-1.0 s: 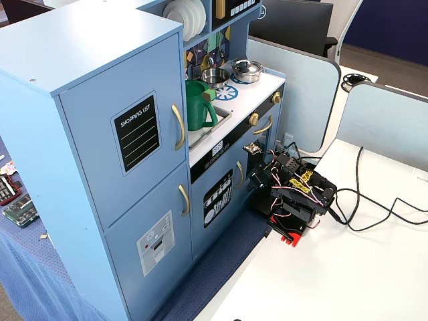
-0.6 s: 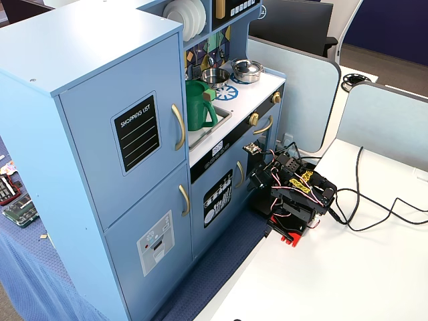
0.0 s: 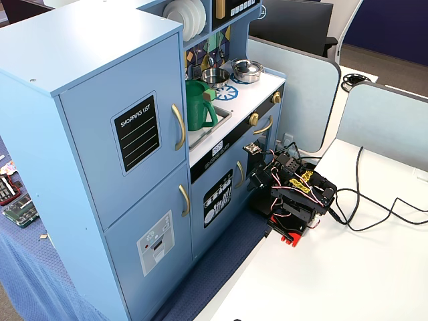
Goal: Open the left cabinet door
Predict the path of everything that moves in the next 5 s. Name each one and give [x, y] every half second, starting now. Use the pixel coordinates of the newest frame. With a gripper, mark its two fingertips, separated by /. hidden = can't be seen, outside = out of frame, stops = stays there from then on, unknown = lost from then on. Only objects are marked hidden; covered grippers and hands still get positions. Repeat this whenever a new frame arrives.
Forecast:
blue cabinet door with shopping list: [135, 130] [135, 130] [135, 130] [135, 130] [136, 130] [148, 140] [149, 141] [147, 140] [150, 142] [154, 148] [155, 151]
black robot gripper: [249, 190]/[247, 186] [236, 187]/[234, 181] [213, 156]/[212, 144] [199, 146]/[199, 129] [179, 152]/[177, 134] [195, 173]/[187, 154] [215, 162]/[208, 145] [215, 145]/[213, 131] [200, 151]/[198, 137] [200, 163]/[197, 149] [208, 161]/[205, 149]

